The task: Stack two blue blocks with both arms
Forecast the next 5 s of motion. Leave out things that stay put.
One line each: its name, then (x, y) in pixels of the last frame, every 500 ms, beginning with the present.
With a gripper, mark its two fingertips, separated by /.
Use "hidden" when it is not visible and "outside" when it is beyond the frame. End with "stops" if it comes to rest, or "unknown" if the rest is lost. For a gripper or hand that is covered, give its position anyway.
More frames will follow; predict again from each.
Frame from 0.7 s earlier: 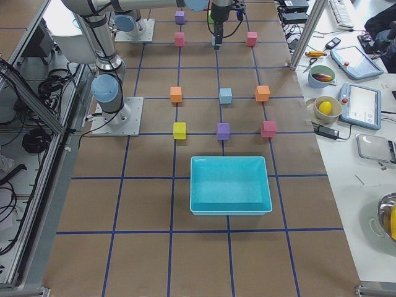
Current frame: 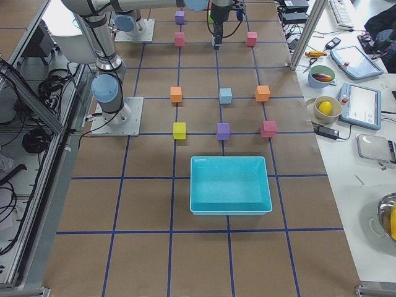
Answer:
light blue block: (225, 96) (225, 96) (225, 96) (225, 96) (225, 96) (228, 87) (233, 76) (235, 68) (233, 67) (232, 65) (231, 64)
left gripper: (217, 50)/(217, 45) (222, 63)/(223, 58) (227, 77)/(228, 72) (227, 87)/(228, 82) (227, 97)/(227, 91) (230, 91)/(230, 85) (234, 78)/(234, 73) (237, 70)/(237, 65) (235, 68)/(235, 63) (234, 66)/(234, 61) (232, 64)/(233, 59)
right gripper: outside outside outside outside (217, 41)/(217, 36) (218, 37)/(218, 32) (220, 32)/(220, 27) (223, 29)/(223, 24) (228, 29)/(228, 25) (234, 30)/(234, 25) (237, 33)/(237, 29)

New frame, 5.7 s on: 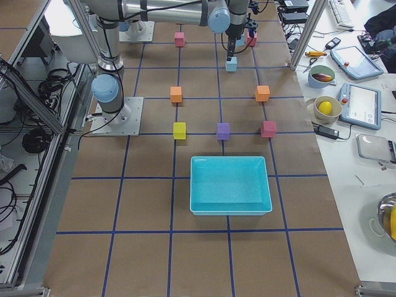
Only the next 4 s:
light blue block: (239, 40) (237, 48) (234, 54) stops
left gripper: (229, 61)/(230, 56) (226, 57)/(226, 52) (223, 54)/(224, 50) (221, 55)/(221, 50) (215, 56)/(216, 52) (209, 58)/(210, 53) stops
right gripper: (241, 41)/(241, 37) (238, 48)/(238, 44) (235, 54)/(235, 50) (233, 55)/(234, 51) (234, 56)/(235, 51) (235, 57)/(235, 51) outside outside outside

